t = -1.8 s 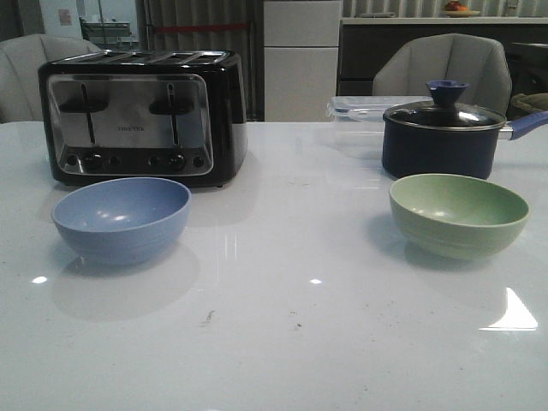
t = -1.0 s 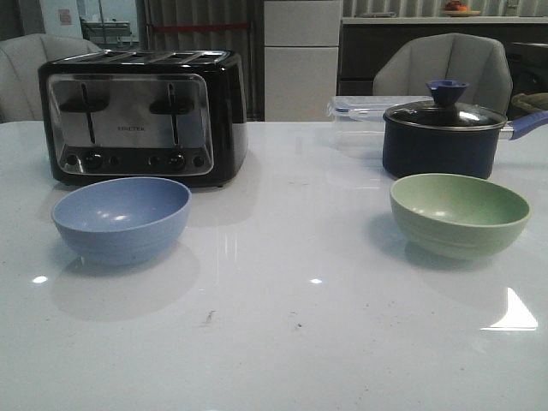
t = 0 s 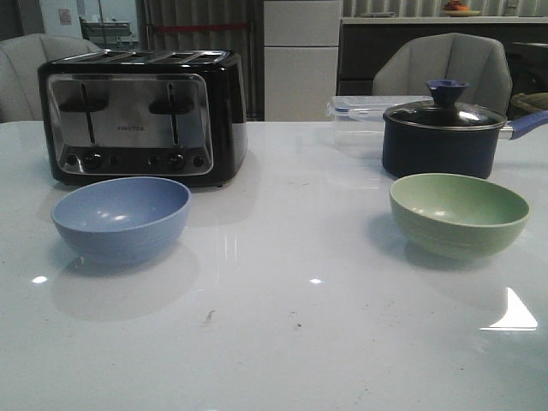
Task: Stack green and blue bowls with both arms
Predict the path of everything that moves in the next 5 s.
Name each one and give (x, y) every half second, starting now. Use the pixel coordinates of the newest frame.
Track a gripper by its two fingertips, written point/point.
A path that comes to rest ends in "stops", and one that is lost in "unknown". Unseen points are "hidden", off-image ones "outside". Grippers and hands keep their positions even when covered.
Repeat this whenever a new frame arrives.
green bowl: (460, 216) (460, 216) (460, 216) (460, 216) (461, 215) (364, 241) (272, 266) stops
robot's left gripper: outside outside outside outside outside outside outside outside outside/(18, 157) (32, 221)/(80, 222) (58, 228)/(71, 227)
robot's right gripper: outside outside outside (501, 209)/outside (511, 208)/(530, 208) (378, 197)/(395, 195) (316, 241)/(348, 234) (371, 176)/(408, 162) (469, 155)/(506, 139) stops

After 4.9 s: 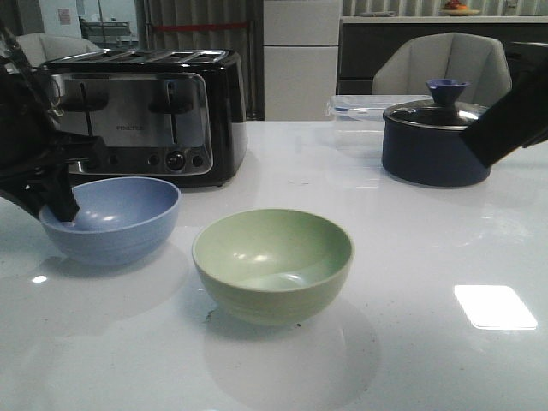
blue bowl: (110, 221) (182, 205) (253, 190) (277, 227) (271, 238) stops
robot's left gripper: (59, 228)/(72, 227) (104, 157)/(116, 157) (213, 161)/(224, 162) (223, 210)/(234, 212) (206, 187)/(242, 192) (67, 66)/(108, 74) outside outside outside outside outside
robot's right gripper: (470, 156)/(507, 140) (470, 156)/(508, 140) (470, 156)/(508, 140) (470, 157)/(508, 140) (470, 157)/(508, 140) (471, 157)/(508, 141) (531, 113)/outside outside outside stops

